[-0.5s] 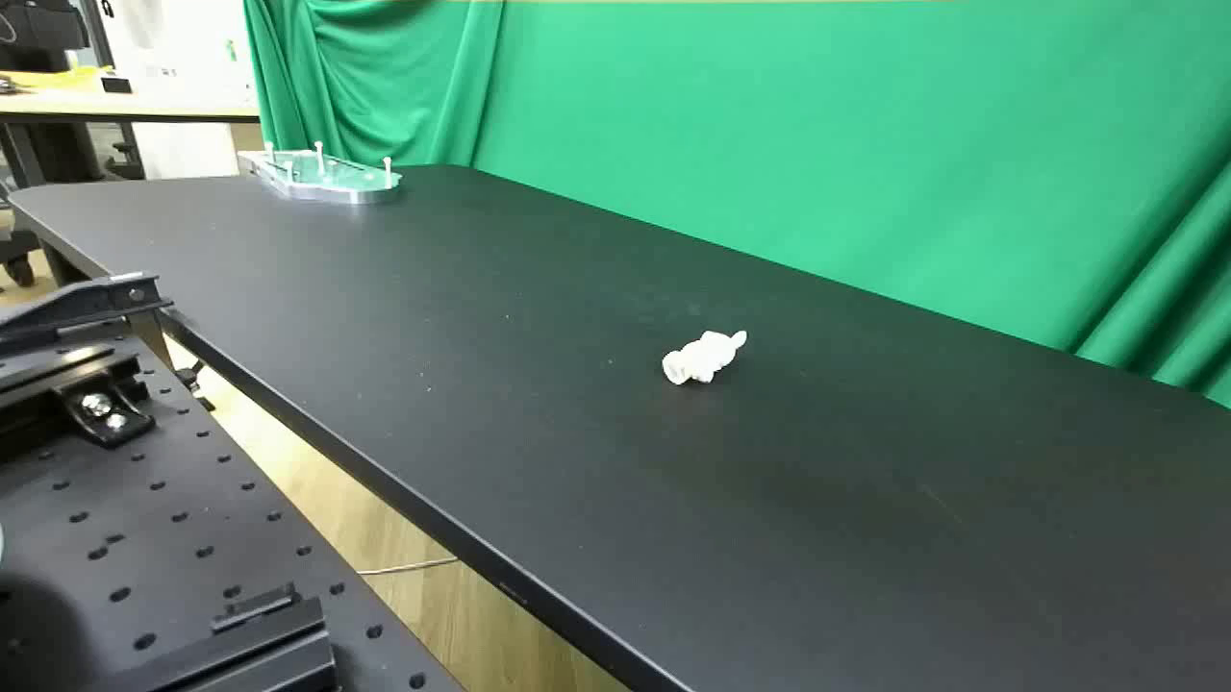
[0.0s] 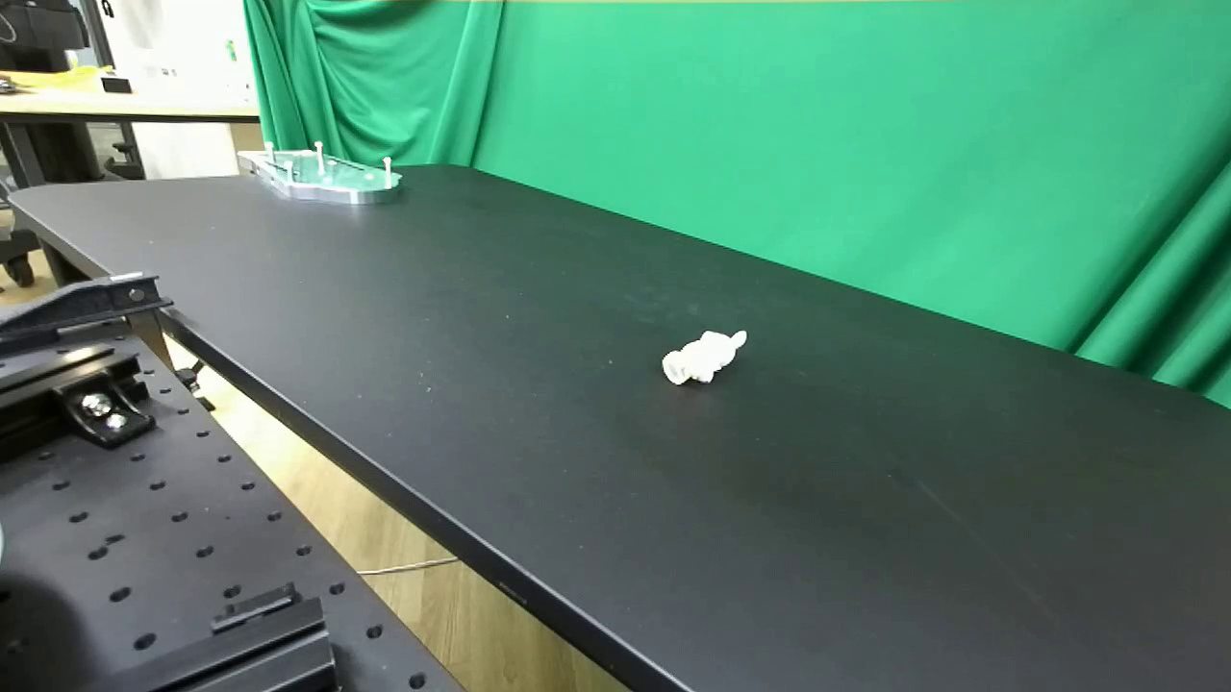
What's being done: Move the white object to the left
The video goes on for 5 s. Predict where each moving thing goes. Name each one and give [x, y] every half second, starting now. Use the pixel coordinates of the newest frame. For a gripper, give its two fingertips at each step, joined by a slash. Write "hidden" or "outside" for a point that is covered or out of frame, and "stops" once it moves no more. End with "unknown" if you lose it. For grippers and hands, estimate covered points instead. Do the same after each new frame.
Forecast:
small white figurine: [702, 358] [702, 358] [702, 358] [702, 358] [702, 358] [702, 358] [700, 358] [699, 358] [701, 324] [704, 282] [683, 279]
gripper: outside outside [981, 126]/[785, 104] [895, 220]/[766, 202] [813, 278]/[715, 253] [803, 298]/[706, 274] [763, 331]/[670, 309] [728, 373]/[653, 350] [708, 370]/[679, 360] [723, 306]/[696, 303] [668, 244]/[645, 243]

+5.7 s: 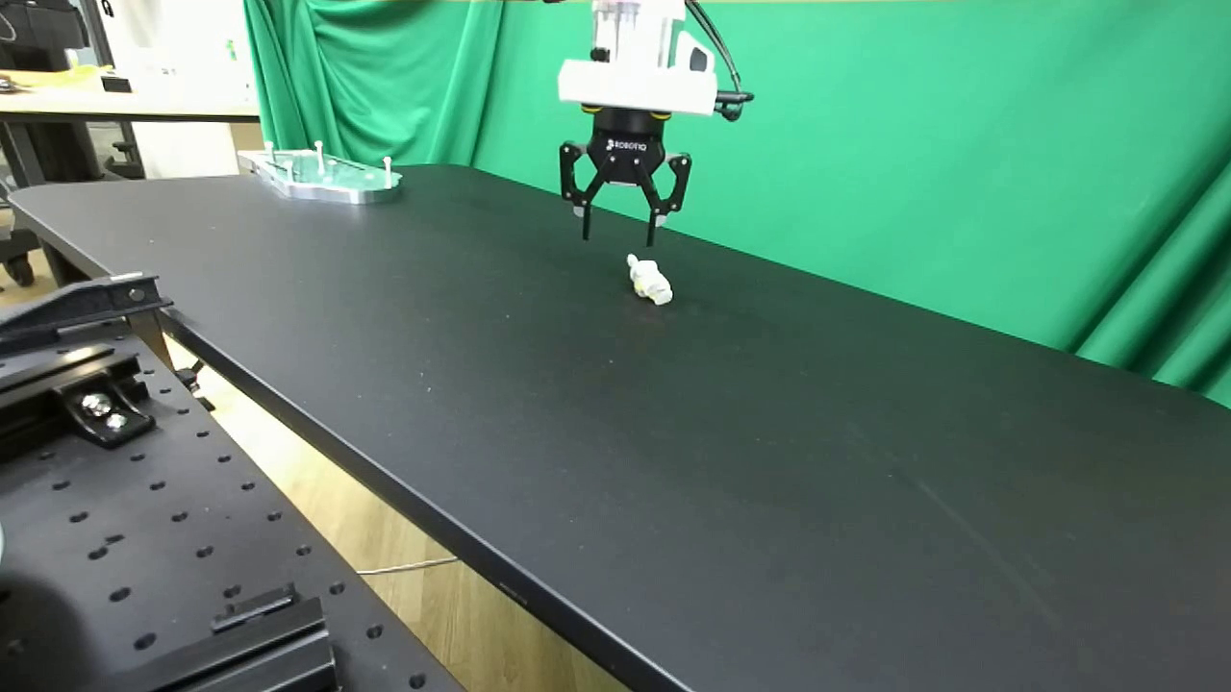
small white figurine: [650, 281] [650, 281] [650, 281] [650, 281] [650, 281] [640, 275] [629, 269] [585, 257] [545, 255] [576, 284] [625, 321]
gripper: [646, 246]/[589, 240] [674, 242]/[598, 234] [713, 255]/[642, 251] [694, 259]/[627, 256] [675, 283]/[623, 278] [653, 284]/[628, 280] [641, 272]/[619, 268] [597, 266]/[574, 261] [533, 252]/[511, 246] [613, 301]/[580, 290] [707, 298]/[633, 288]

